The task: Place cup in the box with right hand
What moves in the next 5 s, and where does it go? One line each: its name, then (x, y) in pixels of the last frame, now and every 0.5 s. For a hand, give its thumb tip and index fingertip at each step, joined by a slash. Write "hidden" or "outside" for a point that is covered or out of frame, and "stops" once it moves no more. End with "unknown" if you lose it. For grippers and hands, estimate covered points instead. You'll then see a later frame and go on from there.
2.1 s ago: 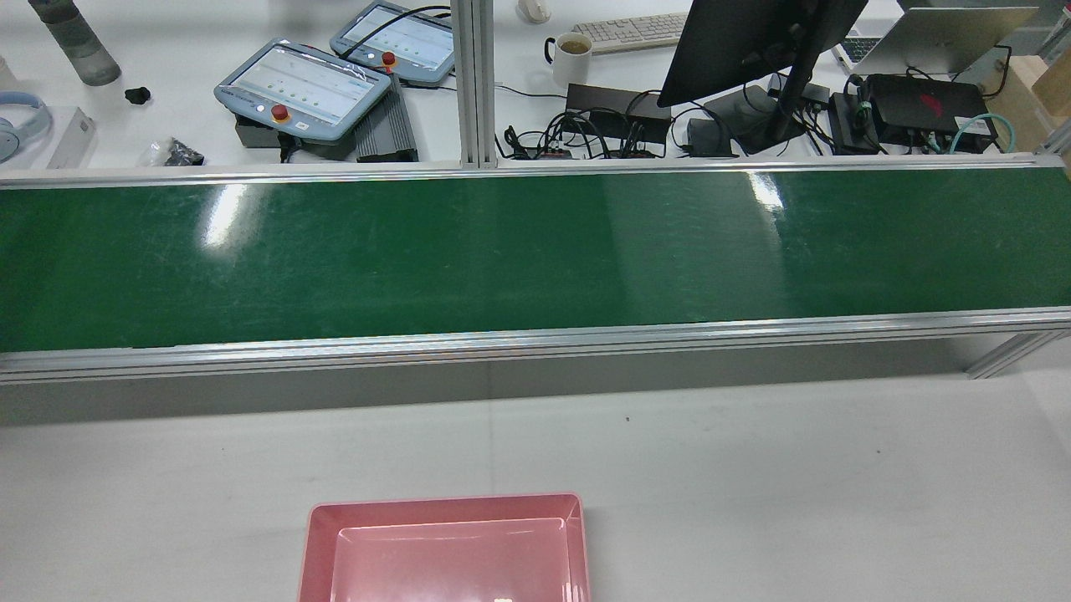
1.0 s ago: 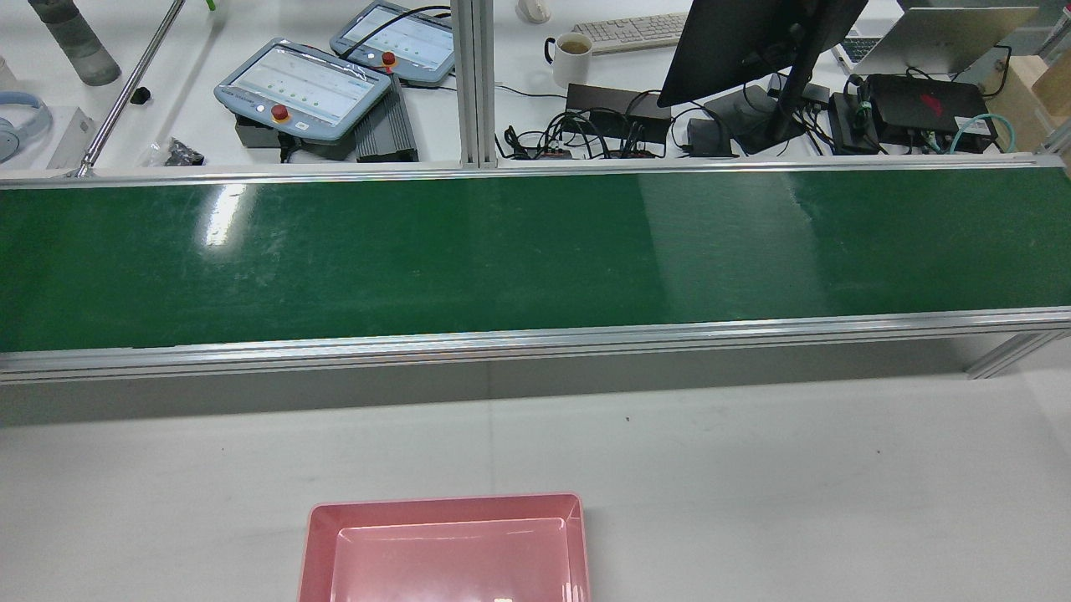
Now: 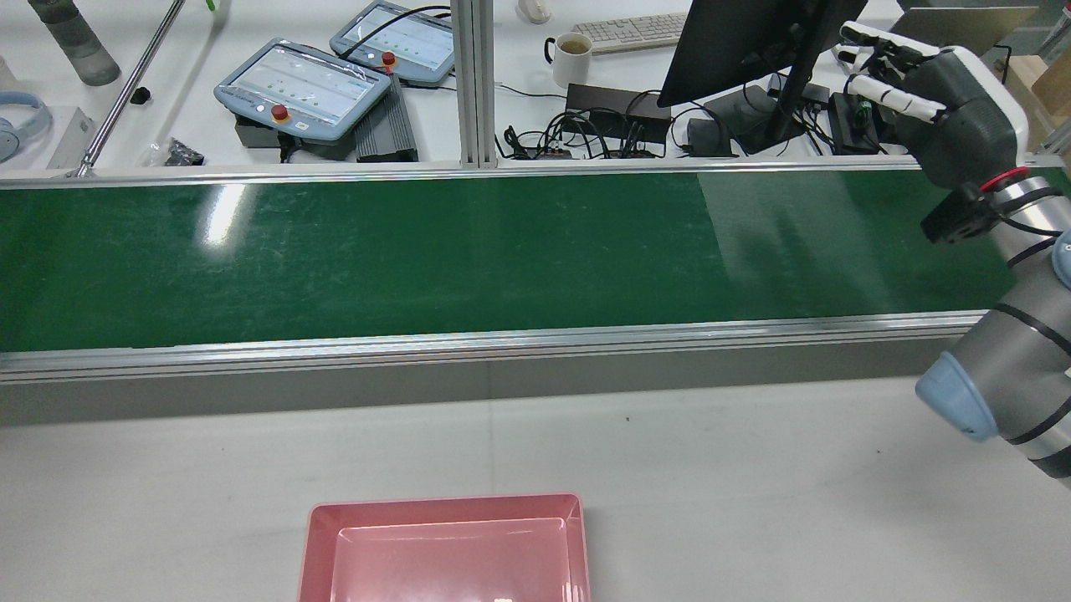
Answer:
light blue plastic cup: hidden hidden hidden hidden (2, 236) (5, 225) (23, 220) (43, 215) (62, 211) (98, 210) (126, 208)
robot hand: (848, 82)/(843, 27) (781, 113)/(776, 62) (744, 132)/(740, 83) (736, 139)/(733, 87) (738, 187)/(723, 113) (757, 177)/(737, 97) (757, 182)/(742, 92) (756, 189)/(746, 89) (755, 195)/(749, 86) (751, 197)/(730, 110) (745, 196)/(723, 116)

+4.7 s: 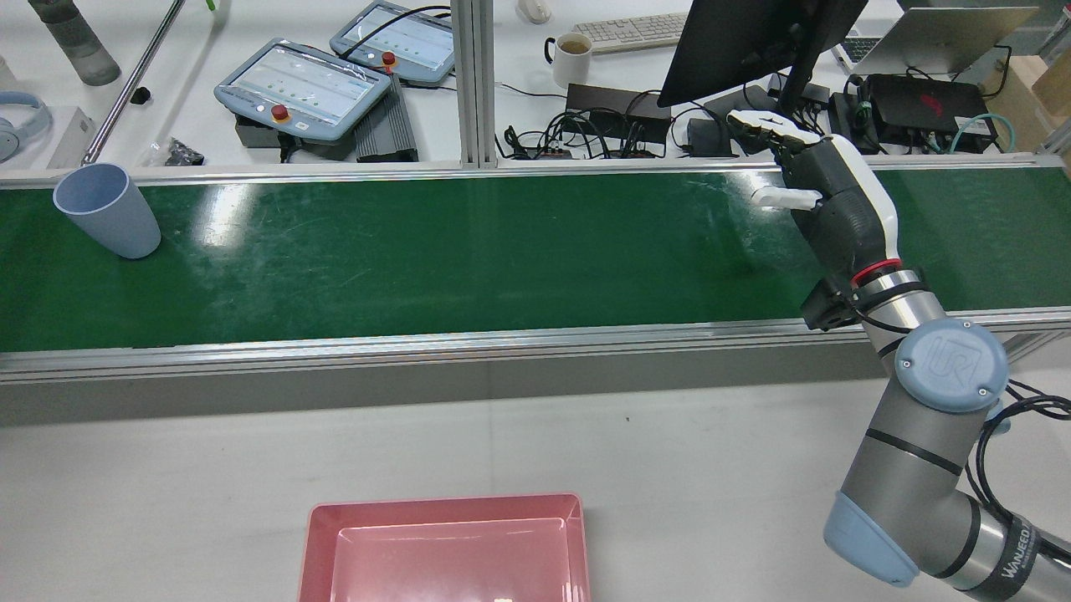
light blue plastic cup: (107, 209) (140, 208) (176, 206) (206, 206) (236, 204) (269, 204) (300, 203) (329, 202) (358, 201) (387, 201) (416, 200)
robot hand: (753, 197)/(730, 114) (739, 194)/(718, 118) (729, 157)/(724, 105) (731, 148)/(735, 102) (722, 152)/(727, 105) (706, 152)/(713, 103) (690, 179)/(699, 114) (686, 204)/(687, 127) (688, 209)/(683, 132) (682, 208)/(679, 133) (678, 206)/(674, 133)

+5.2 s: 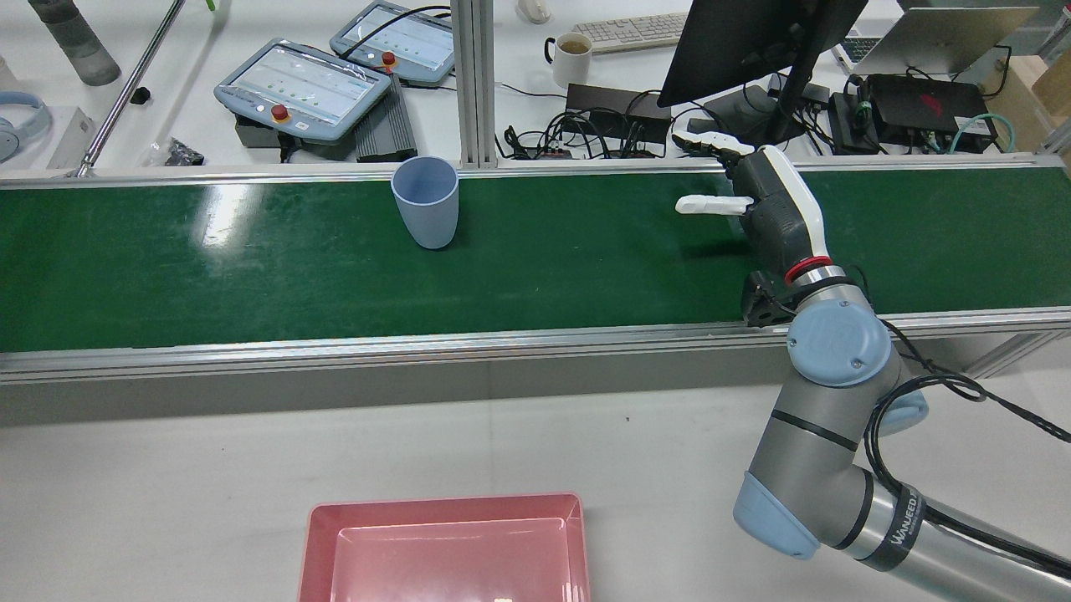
light blue plastic cup: (427, 199) (456, 199) (486, 197) (515, 197) (542, 197) (570, 196) (598, 196) (625, 194) (651, 194) (678, 194) (698, 194)

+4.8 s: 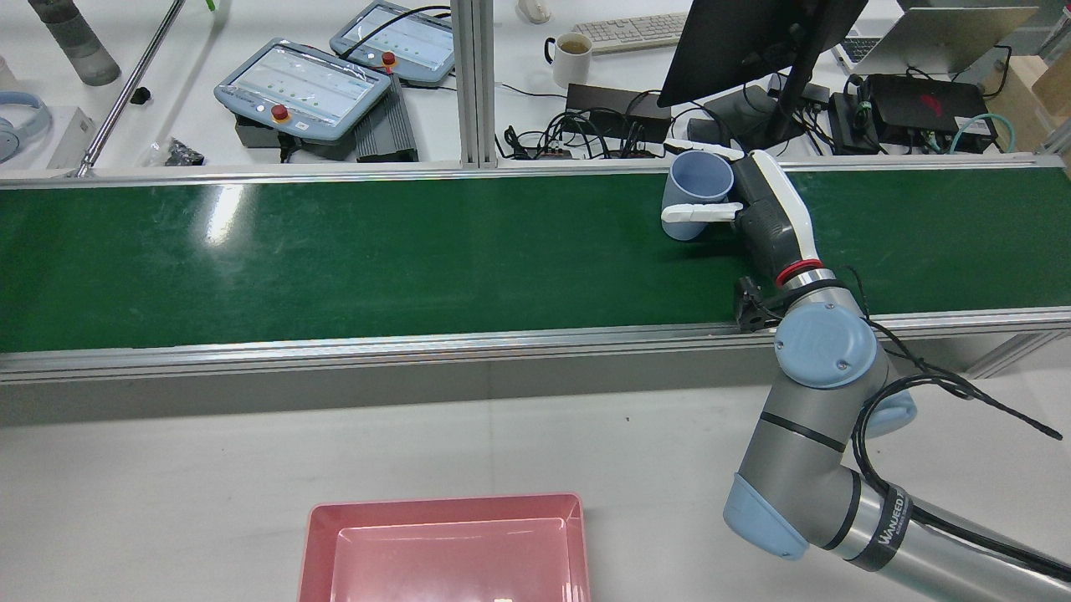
light blue plastic cup: (696, 194) (702, 193) (709, 175) (641, 231) (566, 292) (475, 418) (463, 494) hidden hidden hidden hidden
robot hand: (661, 214)/(664, 144) (658, 192)/(668, 142) (666, 174)/(672, 123) (598, 252)/(590, 189) (524, 339)/(502, 262) (437, 478)/(407, 389) (416, 520)/(376, 433) (438, 501)/(396, 432) (550, 398)/(500, 347) (706, 226)/(660, 179) (821, 99)/(801, 54)

